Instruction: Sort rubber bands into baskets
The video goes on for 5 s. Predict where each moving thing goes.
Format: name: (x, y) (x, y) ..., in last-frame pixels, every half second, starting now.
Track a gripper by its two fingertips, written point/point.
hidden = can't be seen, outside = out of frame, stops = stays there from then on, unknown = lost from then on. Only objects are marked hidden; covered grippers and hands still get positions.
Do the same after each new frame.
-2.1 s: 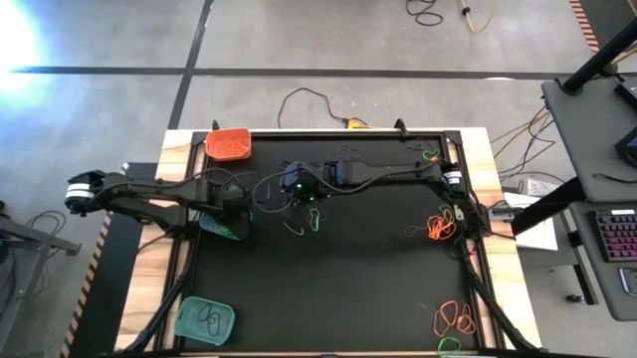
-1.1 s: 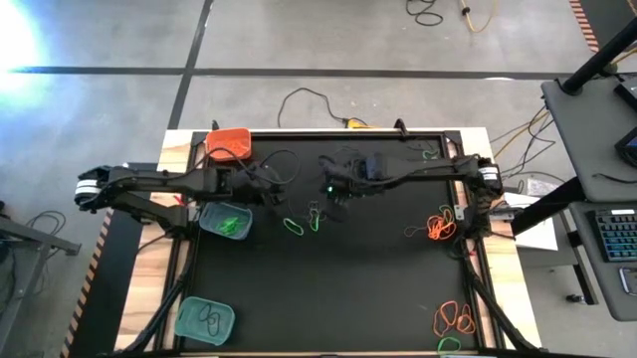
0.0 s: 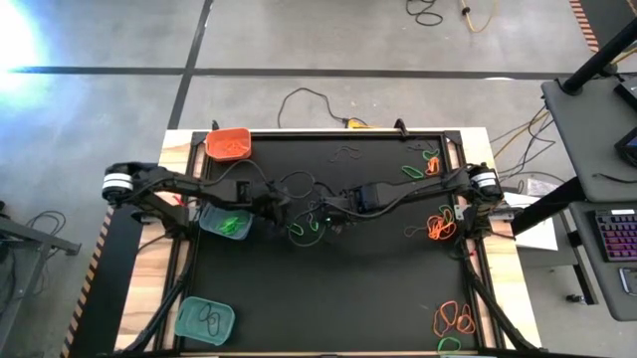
green rubber band: (293, 227) (294, 227) (291, 225) (282, 220) (273, 214) (244, 221) hidden hidden (230, 225) stops
left gripper: (283, 230)/(294, 220) (286, 226)/(292, 220) (286, 222)/(289, 219) (278, 217)/(281, 214) (270, 212)/(273, 210) (243, 219)/(246, 217) (229, 224)/(236, 221) (233, 224)/(245, 218) (260, 217)/(272, 209) (294, 218)/(305, 210) (310, 223)/(322, 217)
right gripper: (340, 224)/(353, 222) (340, 224)/(353, 222) (340, 224)/(353, 222) (340, 224)/(353, 222) (340, 224)/(353, 222) (340, 222)/(353, 220) (339, 222)/(352, 220) (344, 219)/(357, 217) (370, 218)/(383, 217) (395, 236)/(406, 235) (407, 245)/(418, 244)

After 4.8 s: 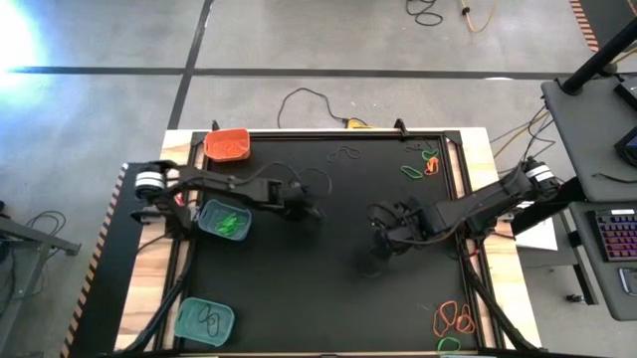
green rubber band: hidden hidden hidden hidden hidden hidden hidden (287, 224) (237, 220) (229, 227) (227, 229)
left gripper: (310, 222)/(321, 215) (311, 226)/(323, 221) (311, 226)/(323, 222) (310, 225)/(322, 223) (310, 224)/(322, 224) (311, 224)/(320, 225) (310, 223)/(313, 224) (285, 221)/(288, 222) (236, 217)/(239, 218) (227, 223)/(230, 224) (225, 225)/(228, 226)
right gripper: (405, 245)/(416, 244) (409, 247)/(420, 246) (409, 247)/(420, 246) (409, 247)/(420, 246) (409, 247)/(420, 246) (409, 247)/(420, 246) (409, 247)/(420, 246) (408, 246)/(419, 246) (407, 240)/(418, 241) (410, 217)/(420, 220) (413, 181)/(423, 186)

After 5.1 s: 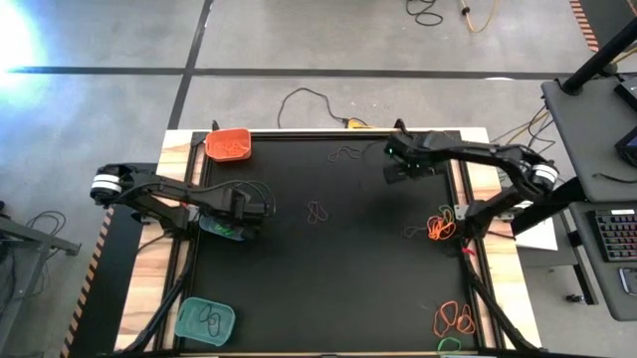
green rubber band: hidden (412, 172) (412, 172) (411, 172) (410, 171) (375, 179) (318, 187) stops
left gripper: (225, 225)/(228, 226) (223, 225)/(230, 226) (221, 226)/(233, 225) (224, 225)/(236, 222) (227, 224)/(239, 220) (240, 217)/(252, 210) (239, 218)/(251, 210) (240, 218)/(252, 210) (265, 214)/(276, 204) (298, 202)/(307, 190) (309, 196)/(317, 185)
right gripper: (413, 173)/(423, 179) (407, 165)/(418, 173) (405, 165)/(414, 171) (405, 166)/(412, 170) (405, 167)/(409, 169) (372, 175)/(375, 177) (317, 183)/(320, 185) (307, 182)/(317, 188) (345, 158)/(356, 165) (384, 157)/(394, 165) (403, 155)/(412, 164)

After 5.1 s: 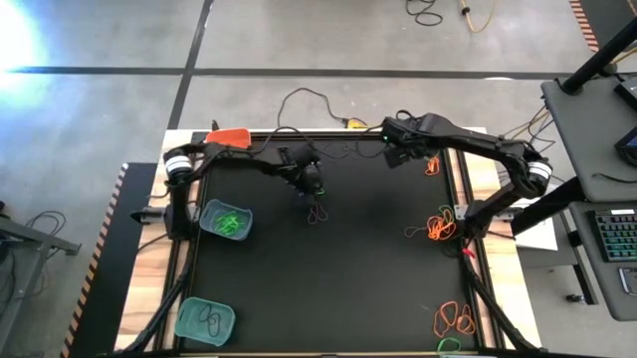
green rubber band: (315, 188) (315, 188) (313, 185) (307, 183) hidden hidden hidden hidden (227, 224) stops
left gripper: (312, 195)/(320, 184) (314, 191)/(319, 184) (312, 186)/(314, 184) (287, 185)/(289, 183) (250, 197)/(253, 195) (234, 214)/(237, 212) (230, 221)/(233, 219) (226, 224)/(237, 216) (228, 215)/(239, 207) stops
right gripper: (407, 155)/(416, 164) (416, 153)/(423, 163) (423, 151)/(429, 162) (424, 149)/(429, 159) (424, 149)/(429, 159) (425, 150)/(429, 159) (426, 151)/(429, 157) (425, 154)/(427, 157) (423, 154)/(425, 157) (394, 161)/(396, 164) (358, 171)/(360, 174)

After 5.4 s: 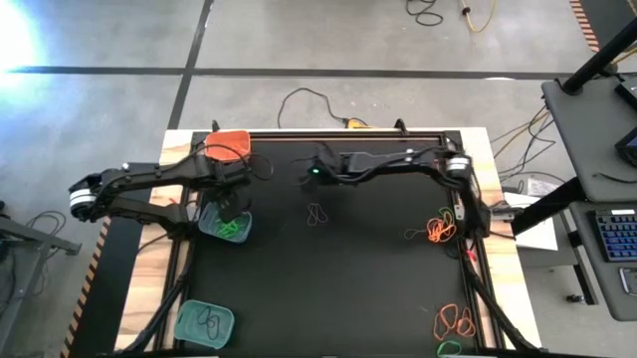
left gripper: (233, 212)/(244, 204) (239, 207)/(250, 198) (260, 198)/(270, 187) (274, 195)/(284, 184) (284, 190)/(293, 179) (294, 185)/(303, 175) (304, 180)/(313, 170) (311, 175)/(316, 169) (313, 171)/(316, 168) (298, 178)/(301, 176) (273, 193)/(276, 191)
right gripper: (328, 178)/(330, 181) (314, 174)/(317, 178) (327, 165)/(336, 175) (359, 159)/(369, 167) (373, 161)/(383, 169) (370, 157)/(381, 165) (367, 154)/(378, 162) (366, 152)/(377, 160) (370, 155)/(381, 162) (381, 172)/(392, 176) (394, 196)/(407, 195)

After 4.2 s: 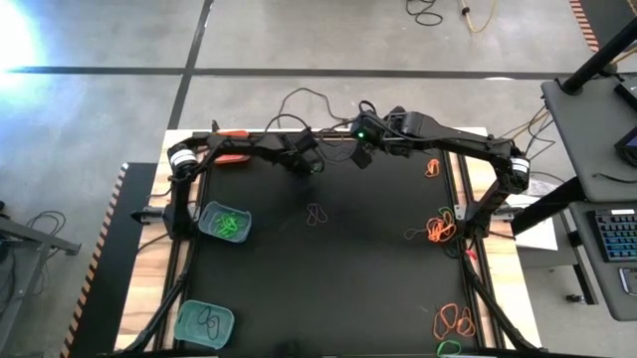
green rubber band: (315, 169) hidden hidden hidden hidden hidden hidden hidden hidden (232, 220) (232, 220)
green rubber band: (446, 214) (446, 214) (446, 214) (446, 214) (446, 214) (446, 214) (446, 214) (422, 205) (383, 188) hidden (300, 193)
orange rubber band: (445, 222) (445, 222) (445, 222) (445, 222) (445, 222) (445, 222) (445, 222) (420, 210) (379, 192) (352, 182) (344, 181)
left gripper: (314, 169)/(316, 167) (288, 184)/(291, 182) (265, 198)/(268, 196) (253, 208)/(256, 206) (240, 219)/(243, 217) (234, 222)/(237, 220) (232, 222)/(235, 220) (231, 222)/(236, 219) (230, 223)/(239, 217) (226, 221)/(237, 212) (222, 218)/(234, 209)
right gripper: (372, 157)/(383, 164) (386, 181)/(398, 183) (400, 201)/(413, 199) (412, 204)/(425, 201) (425, 207)/(437, 202) (435, 211)/(446, 206) (442, 214)/(448, 210) (421, 203)/(424, 202) (383, 184)/(386, 185) (334, 184)/(337, 186) (304, 189)/(307, 191)

